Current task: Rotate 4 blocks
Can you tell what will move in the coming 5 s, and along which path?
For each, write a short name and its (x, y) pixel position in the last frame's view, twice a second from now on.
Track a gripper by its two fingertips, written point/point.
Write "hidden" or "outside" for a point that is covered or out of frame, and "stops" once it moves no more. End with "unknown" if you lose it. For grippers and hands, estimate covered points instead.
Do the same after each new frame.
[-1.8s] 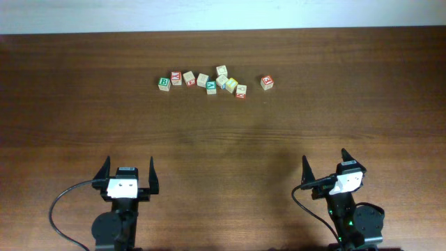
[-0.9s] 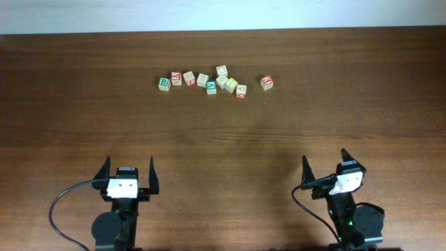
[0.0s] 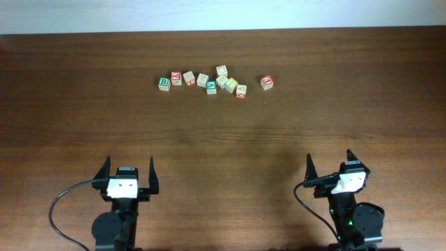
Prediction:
red letter E block: (267, 82) (267, 82) (267, 82) (267, 82) (267, 82) (267, 82) (267, 82) hidden (281, 115) (289, 137) (293, 137)
robot's left gripper: (111, 157)/(150, 158) (109, 156)/(148, 156) (104, 152)/(146, 152) (93, 151)/(141, 154) (106, 92)/(149, 101) (131, 83)/(164, 88) stops
robot's right gripper: (309, 155)/(345, 150) (310, 154)/(347, 150) (311, 152)/(348, 148) (324, 146)/(367, 138) (282, 85)/(313, 79) (250, 78)/(273, 73) (256, 82)/(272, 77) (267, 85)/(274, 84) (289, 110)/(296, 110) (288, 138)/(297, 138) (271, 84)/(289, 87)

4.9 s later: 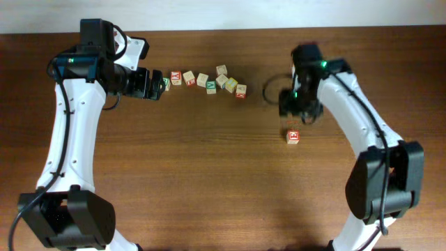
cream block with red side: (241, 91) (241, 92) (241, 93) (240, 93) (240, 93) hidden (267, 146) stops
yellow block: (231, 85) (231, 85) (231, 85) (231, 85) (231, 85) (231, 84) (231, 84) (231, 84) (227, 89) (221, 97) (221, 99)
robot's right gripper: (281, 115)/(300, 116) (235, 77)/(252, 81) (235, 85)/(245, 86) (236, 86)/(244, 87) (234, 93)/(247, 94) (248, 111)/(256, 111) (263, 142)/(274, 141) (234, 67)/(249, 68) (211, 79)/(224, 80) (200, 87)/(212, 84) (206, 91)/(213, 90)

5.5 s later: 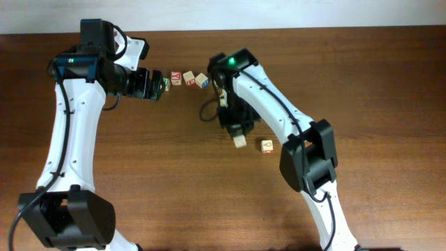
green letter V block: (239, 139) (243, 149) (247, 158) stops
cream block with blue side: (202, 80) hidden hidden hidden hidden hidden (231, 137) (233, 155) (233, 153) stops
robot's right gripper: (234, 136)/(240, 134) (237, 131)/(250, 129) (194, 73)/(211, 66) (192, 81)/(207, 72) (201, 84)/(207, 82) (206, 80)/(212, 78) (230, 148)/(236, 147) (225, 151)/(238, 148) (231, 175)/(231, 175) (232, 161)/(232, 161) (251, 152)/(252, 152)

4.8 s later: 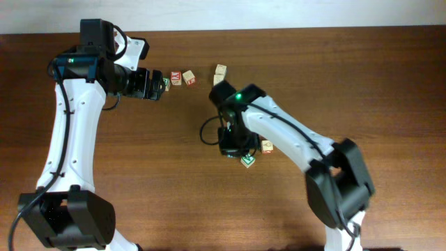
cream block with red side: (267, 146) hidden hidden (267, 146) (267, 146) (267, 146) (267, 146) (267, 146) (262, 153) (258, 157) (257, 157)
green letter V block: (248, 160) hidden hidden (246, 150) (246, 150) (246, 150) (241, 151) stops
robot's right gripper: (234, 156)/(234, 156) (253, 172)/(253, 172) (247, 158)/(247, 158) (250, 136)/(250, 136) (252, 148)/(252, 148) (255, 148)/(255, 148) (249, 153)/(249, 153) (258, 128)/(259, 128) (272, 144)/(272, 144) (261, 140)/(261, 140) (260, 168)/(261, 168)

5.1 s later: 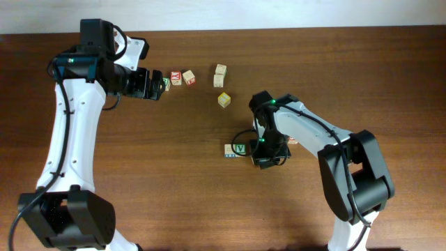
red letter E block: (293, 137) (293, 137) (293, 137) (293, 137) (293, 137) hidden (292, 137) (283, 138) (263, 140) stops
cream block with red side: (256, 158) (255, 154) (255, 153) (251, 153) (250, 153) hidden (251, 151) stops
robot's right gripper: (262, 168)/(262, 168) (254, 166)/(254, 166) (269, 157)/(269, 157) (258, 156)/(258, 156) (249, 163)/(249, 163) (251, 162)/(252, 162) (305, 130)/(305, 130) (288, 140)/(288, 140) (265, 125)/(265, 125) (252, 135)/(252, 135) (258, 120)/(259, 119)

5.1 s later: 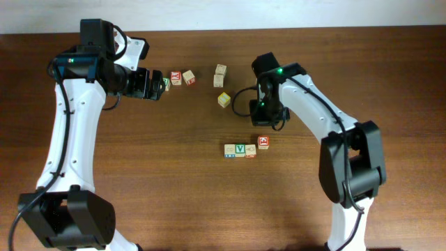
red letter E block: (263, 142) (263, 149) (261, 152) (261, 152) hidden hidden (259, 151) stops
robot's left gripper: (131, 83)/(164, 87) (131, 83)/(164, 87) (131, 82)/(164, 87) (131, 82)/(164, 87) (131, 82)/(164, 87) (131, 82)/(164, 87) (131, 82)/(164, 87) (149, 83)/(169, 86) (207, 141)/(207, 141) (220, 151)/(220, 151) (223, 151)/(223, 151)
robot's right gripper: (261, 125)/(262, 125) (263, 142)/(264, 142) (272, 137)/(272, 137) (269, 162)/(269, 162) (264, 161)/(265, 161) (273, 151)/(273, 151) (266, 154)/(266, 154) (304, 115)/(308, 115) (281, 136)/(281, 136) (278, 141)/(278, 141) (272, 149)/(272, 149)

